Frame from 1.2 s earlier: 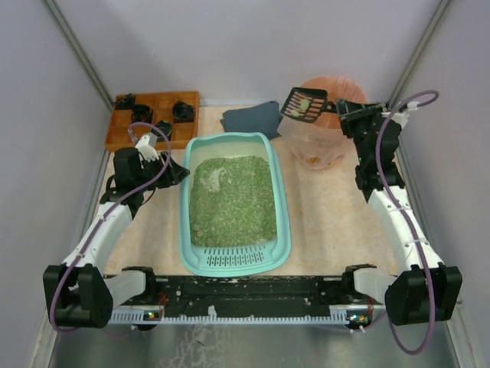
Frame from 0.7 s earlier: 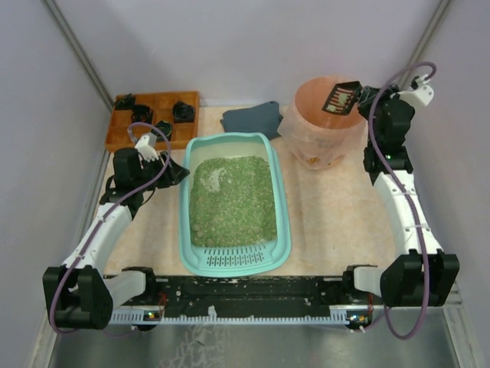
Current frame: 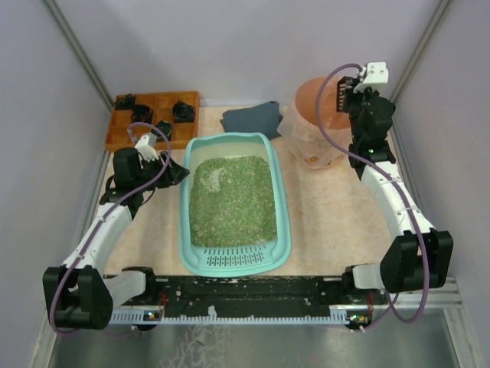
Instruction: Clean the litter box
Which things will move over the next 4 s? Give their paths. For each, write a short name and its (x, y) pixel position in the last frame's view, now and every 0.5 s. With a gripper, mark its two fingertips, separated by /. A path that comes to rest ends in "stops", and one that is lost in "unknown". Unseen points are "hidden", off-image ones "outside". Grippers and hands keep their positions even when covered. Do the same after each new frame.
black slotted litter scoop: (346, 95) (326, 87) (256, 151) (253, 184) (246, 195) (247, 197) (251, 193) stops
robot's left gripper: (179, 172)/(188, 171) (179, 172)/(188, 171) (179, 173)/(189, 171) (179, 173)/(189, 171) (180, 173)/(189, 171) (180, 173)/(189, 171) (179, 173)/(189, 171) (173, 170)/(188, 168) (173, 172)/(196, 177)
robot's right gripper: (350, 81)/(354, 81) (340, 77)/(343, 76) (259, 136)/(261, 134) (249, 169)/(251, 168) (238, 181)/(240, 179) (239, 181)/(251, 174) (261, 166)/(276, 159) (280, 162)/(303, 158) (305, 170)/(330, 167)

